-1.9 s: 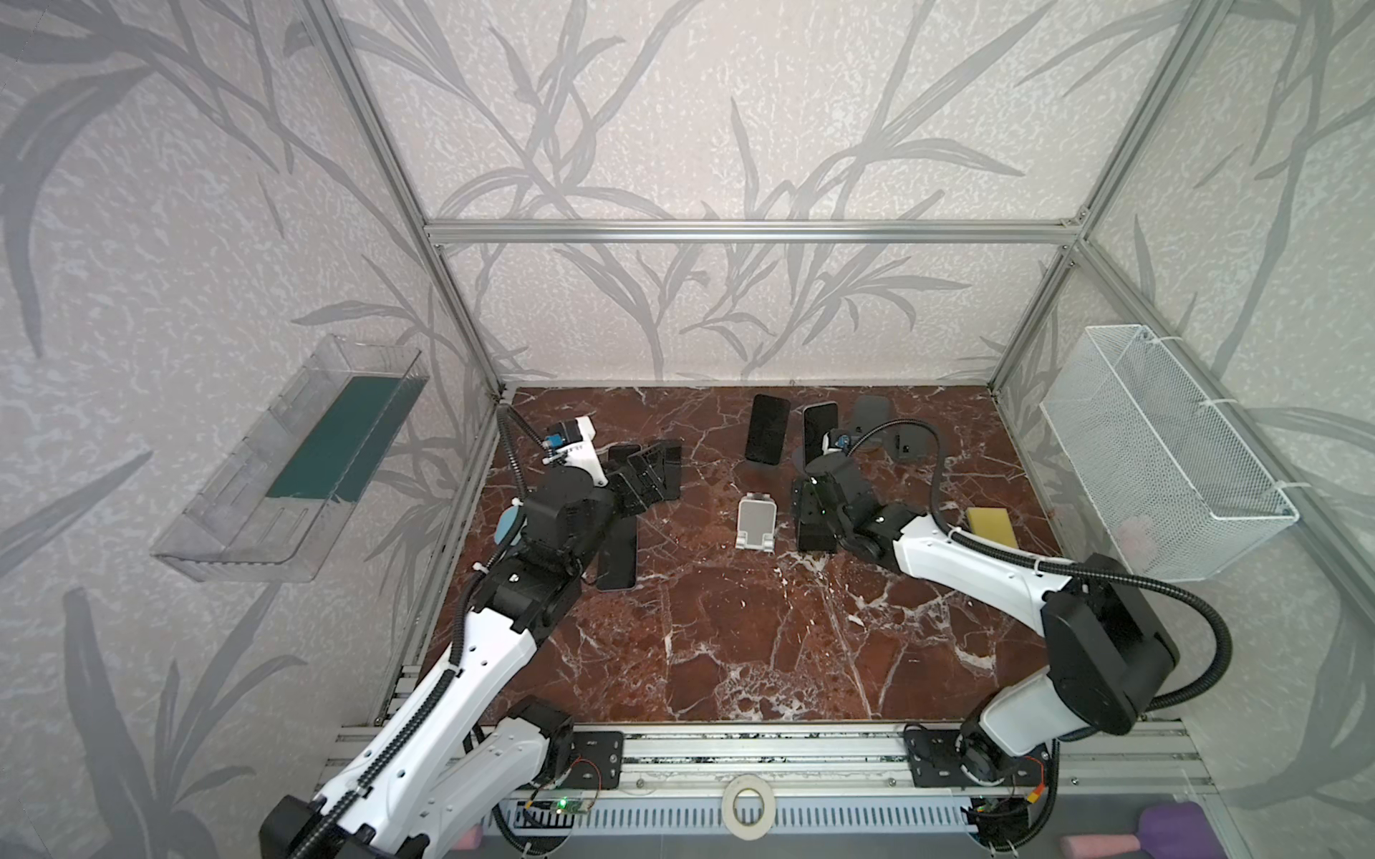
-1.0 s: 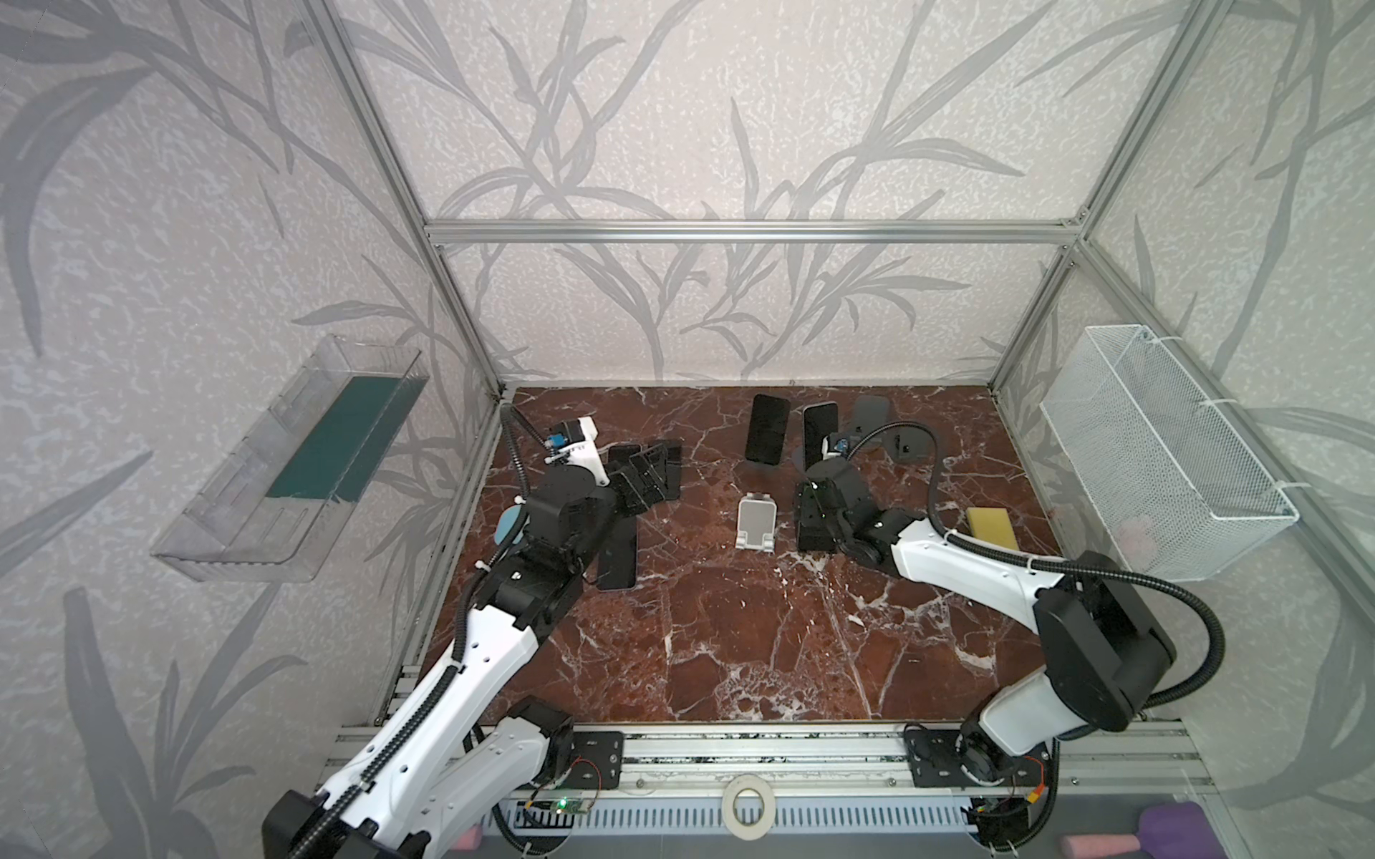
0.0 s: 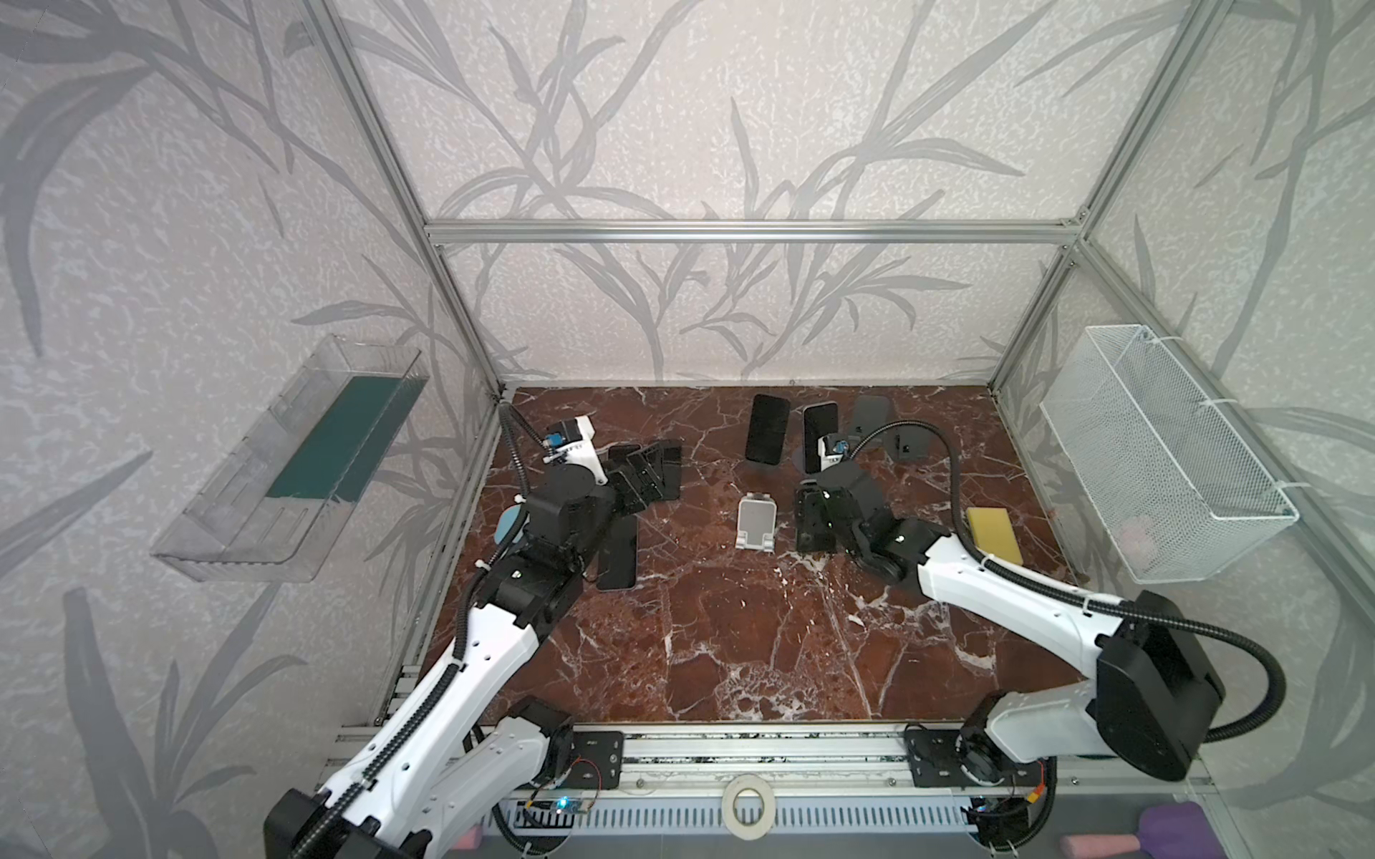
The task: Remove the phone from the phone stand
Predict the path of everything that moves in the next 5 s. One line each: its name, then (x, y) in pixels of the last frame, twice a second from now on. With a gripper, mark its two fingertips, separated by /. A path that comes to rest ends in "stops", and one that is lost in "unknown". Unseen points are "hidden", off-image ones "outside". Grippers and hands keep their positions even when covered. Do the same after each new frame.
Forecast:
black phone: (814, 515) (808, 513) (752, 513) (700, 540) (663, 558) (672, 554) (676, 551) (669, 551) (665, 552) stops
robot's left gripper: (617, 461)/(660, 447) (614, 462)/(657, 446) (601, 458)/(644, 441) stops
robot's right gripper: (794, 484)/(833, 480) (785, 480)/(825, 474) (727, 480)/(768, 469) (652, 513)/(692, 500) (630, 526)/(668, 520) (636, 513)/(672, 512) (652, 508)/(688, 509) (645, 513)/(680, 516) (641, 517)/(675, 519) stops

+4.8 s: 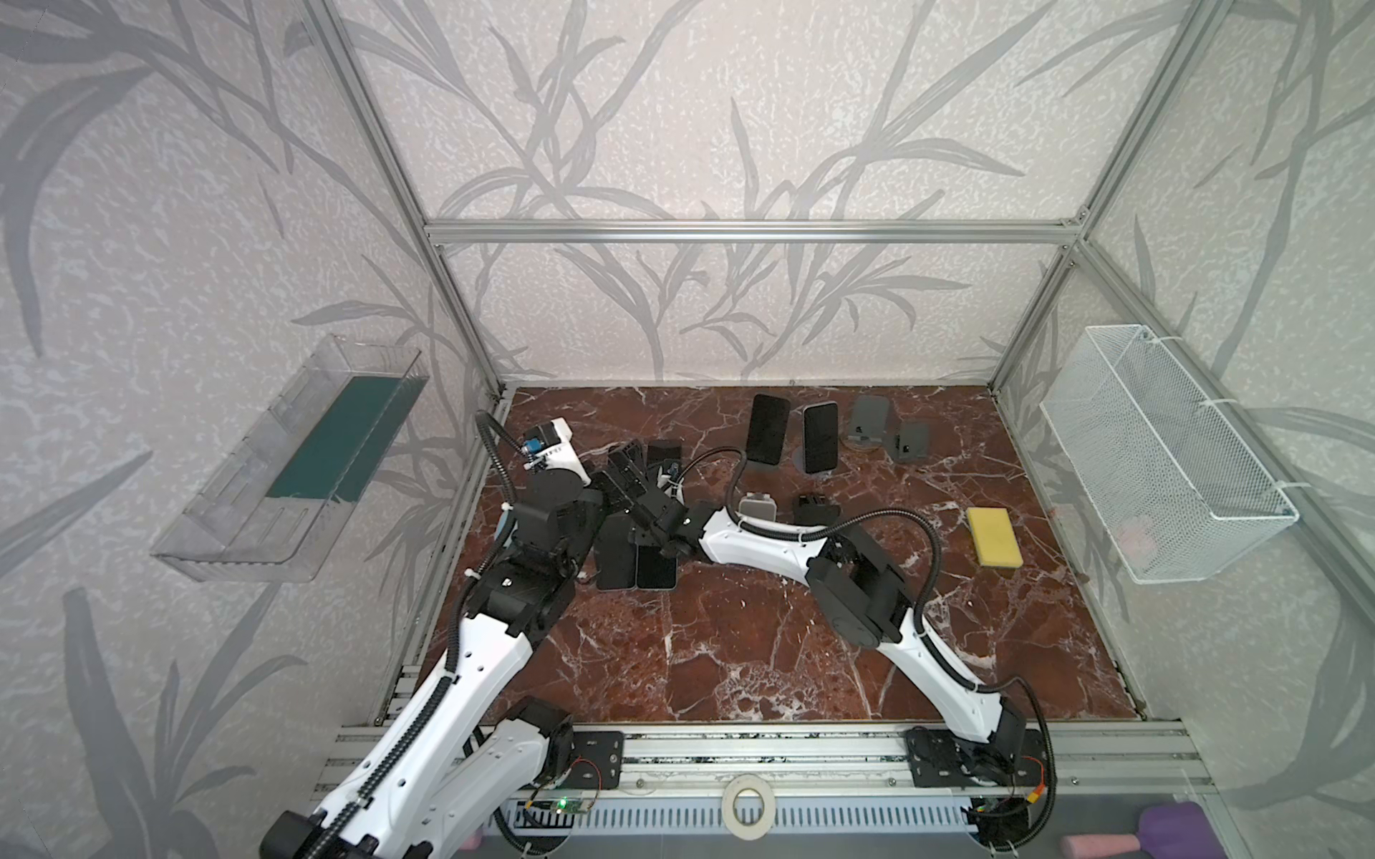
black phone stand: (816, 524) (816, 524) (816, 524) (816, 524) (816, 524) (816, 524) (816, 524) (834, 526) (904, 510) (932, 501) hidden
robot's left gripper: (595, 461)/(638, 442) (595, 461)/(638, 442) (595, 461)/(638, 442) (599, 462)/(642, 444) (624, 465)/(662, 448) (677, 479)/(708, 466) stops
robot's right gripper: (631, 518)/(667, 521) (635, 518)/(672, 520) (639, 514)/(676, 517) (661, 519)/(701, 515) (772, 463)/(824, 461) (791, 499)/(841, 499) (796, 510)/(839, 513) (822, 507)/(858, 509) (892, 475)/(927, 487) (923, 481)/(956, 497) (920, 467)/(964, 487)

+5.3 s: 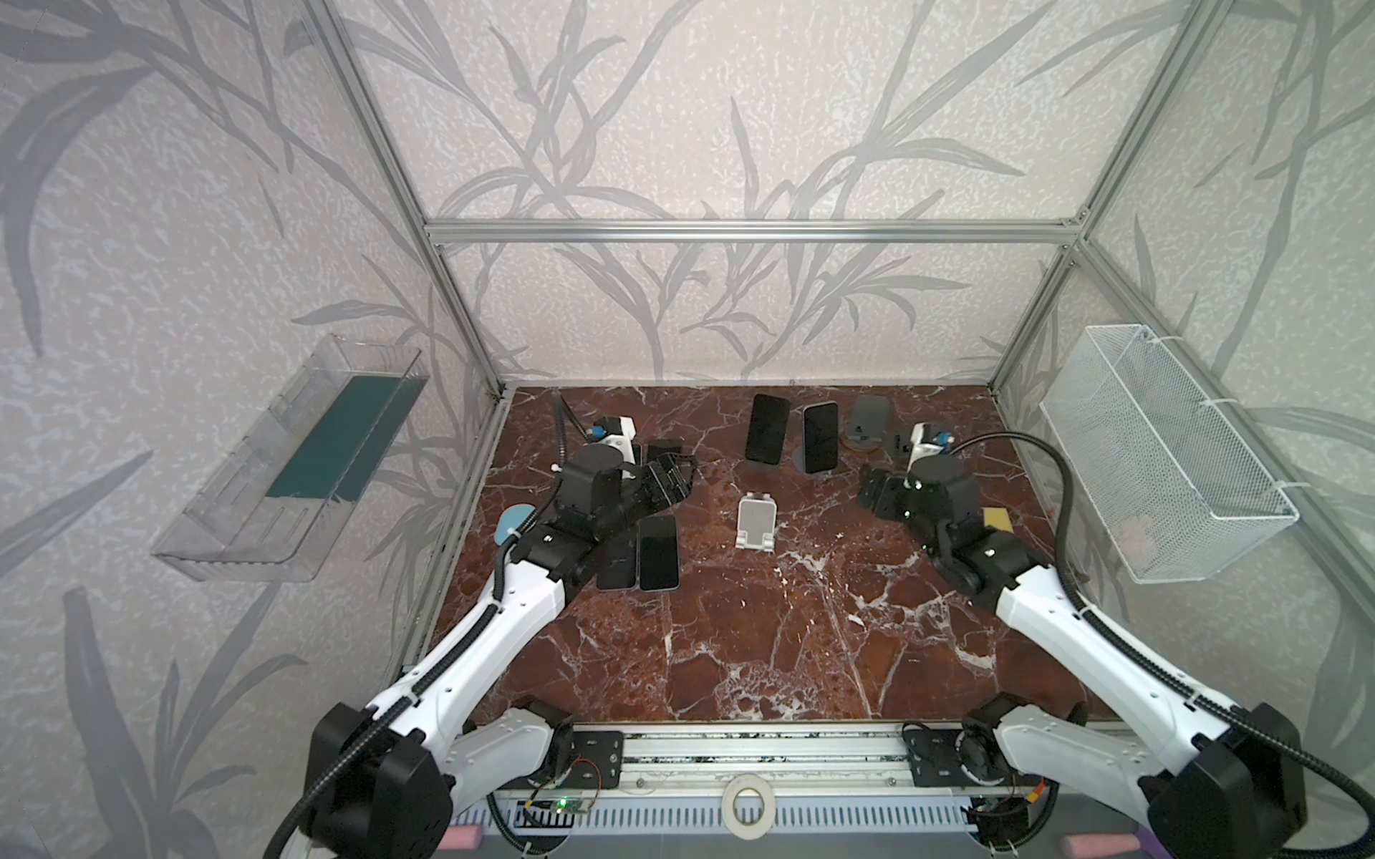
white phone stand: (756, 522) (756, 522) (756, 522) (757, 522) (781, 517) (852, 495) (879, 483) (887, 488) stops
robot's left gripper: (664, 474)/(697, 461) (626, 464)/(665, 448) (619, 463)/(659, 446) (620, 462)/(658, 445) (624, 462)/(661, 445) (627, 463)/(663, 446) (631, 465)/(667, 448) (631, 465)/(667, 448) (633, 466)/(669, 448) (615, 463)/(653, 446) (603, 463)/(641, 444)
robot's right gripper: (864, 462)/(913, 473) (796, 518)/(848, 518) (747, 500)/(800, 502) (734, 505)/(779, 509) (752, 513)/(785, 512) (858, 472)/(892, 479) (868, 462)/(900, 470) (876, 468)/(907, 477) (869, 472)/(907, 483) (893, 472)/(940, 487) (901, 467)/(953, 481)

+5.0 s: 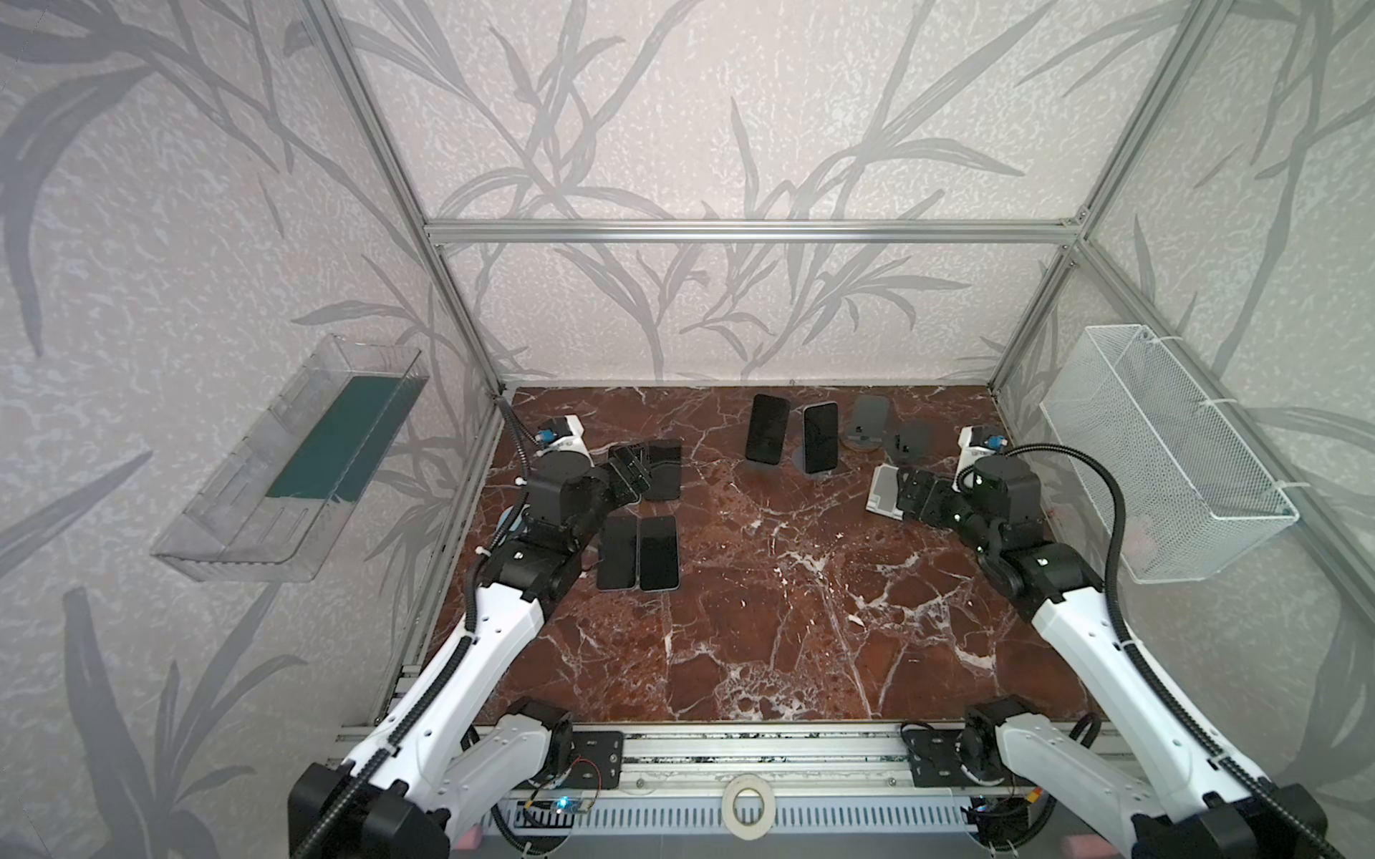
black phone with silver edge: (821, 436) (821, 436) (821, 436) (821, 436) (821, 436) (821, 436) (821, 436) (825, 434) (829, 431) (826, 435) (789, 452)
robot's left gripper: (606, 465)/(644, 446) (599, 461)/(635, 439) (610, 467)/(641, 443) (625, 464)/(652, 440) (639, 458)/(664, 437) stops
robot's right gripper: (901, 466)/(953, 480) (893, 468)/(936, 482) (879, 478)/(919, 490) (837, 417)/(878, 420) (791, 405)/(836, 397) (792, 407)/(836, 399) (798, 412)/(835, 406) (798, 412)/(829, 407) (806, 410)/(839, 406) (816, 404)/(851, 399) (779, 418)/(816, 414)

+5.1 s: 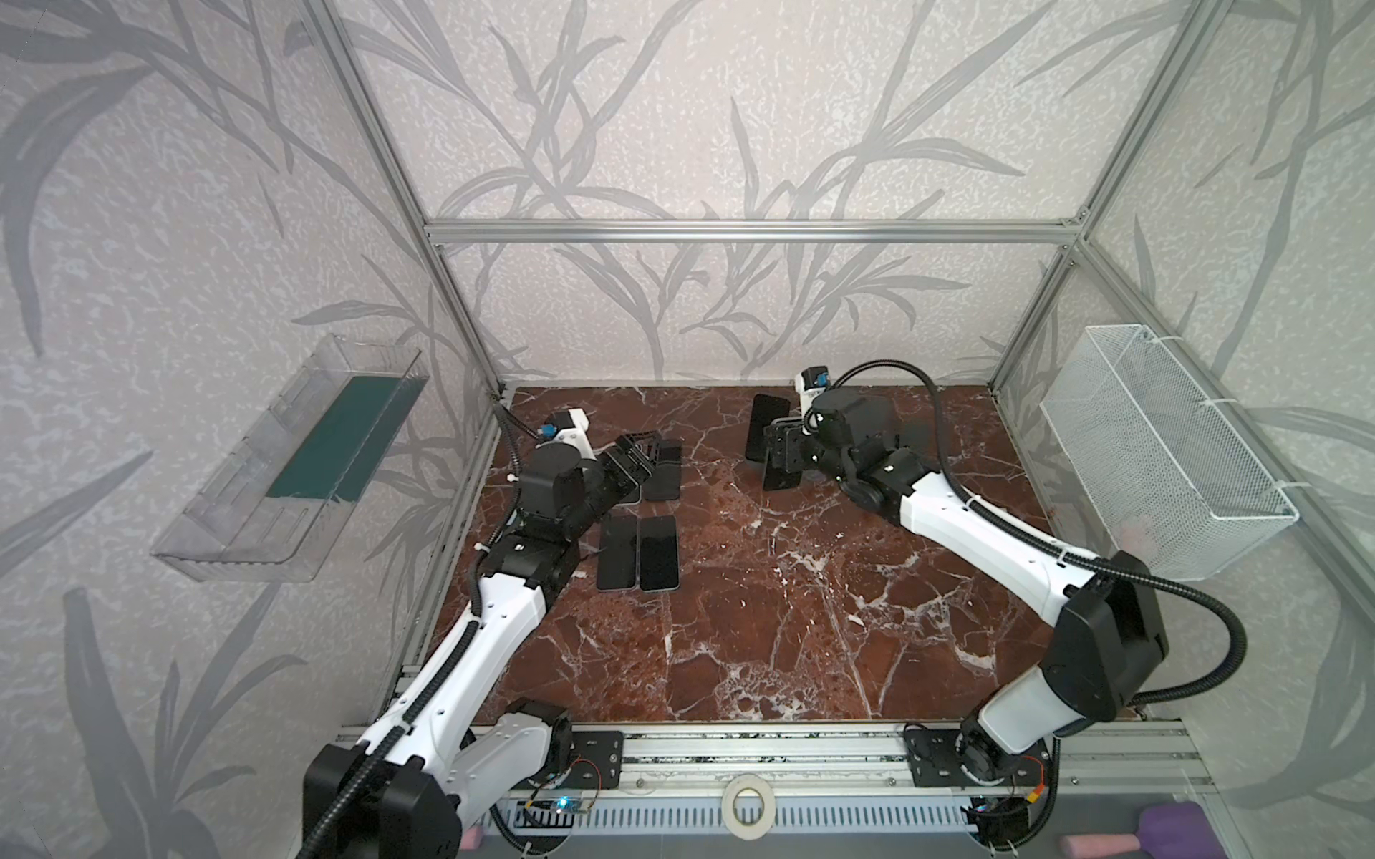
black phone with silver edge: (782, 455) (736, 474) (705, 485) stops
robot's right gripper: (766, 425)/(803, 421) (698, 444)/(734, 440) (681, 454)/(716, 452) (686, 442)/(720, 443) stops

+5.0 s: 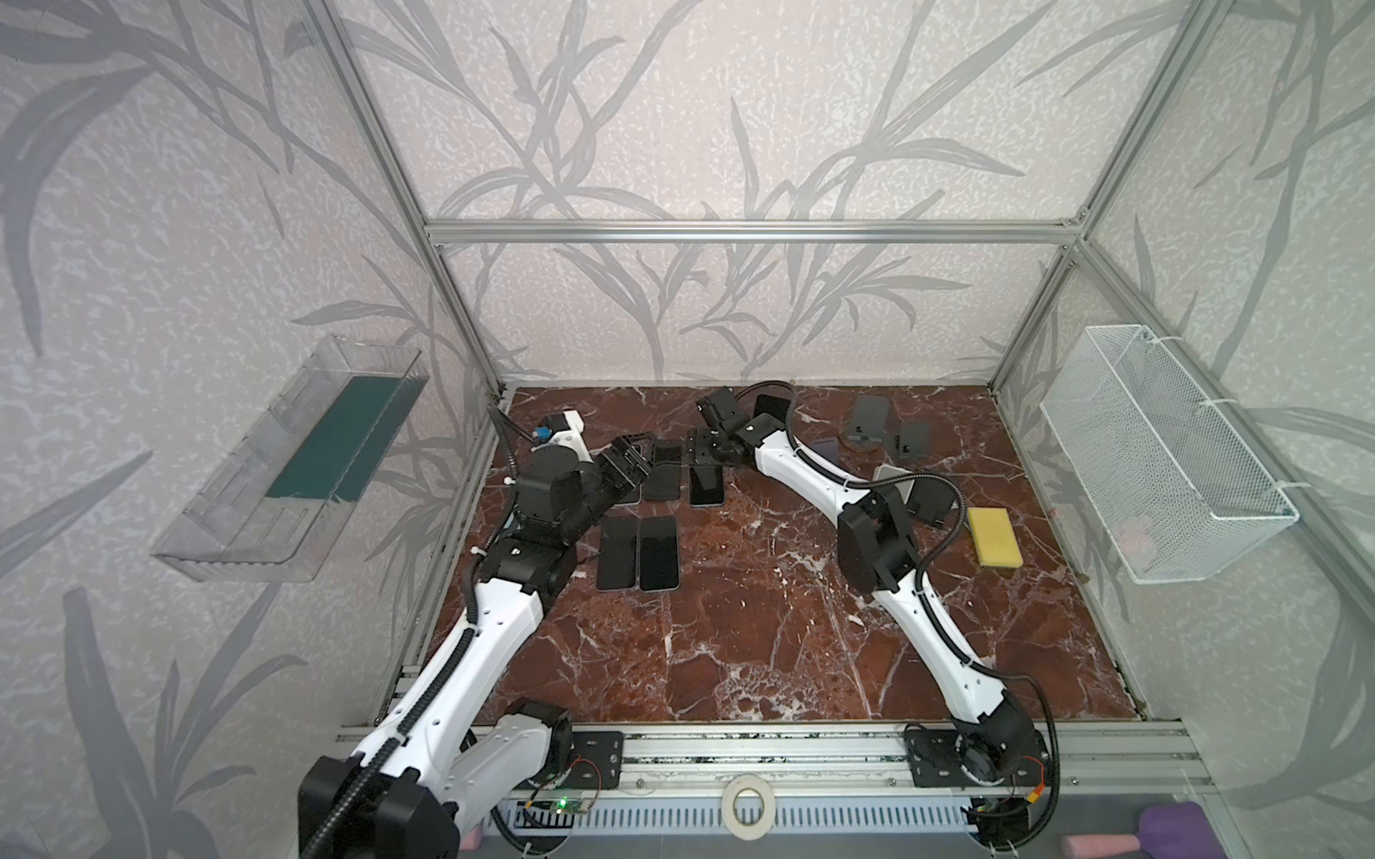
robot's left gripper: (628, 458)/(655, 436) (629, 459)/(656, 437) (656, 471)/(681, 448) (699, 490)/(720, 467) (699, 482)/(719, 460) (698, 481)/(719, 460) (698, 480)/(718, 459) (697, 478)/(717, 457) (697, 478)/(717, 457) (697, 478)/(717, 457) (685, 467)/(704, 446)
robot's right gripper: (687, 443)/(723, 447) (704, 397)/(746, 399) (761, 456)/(811, 454) (773, 427)/(823, 429) (763, 399)/(811, 411) (750, 384)/(797, 396) (752, 392)/(798, 402) (755, 402)/(791, 410) (753, 409)/(786, 415) (753, 402)/(787, 406) (772, 404)/(809, 406)

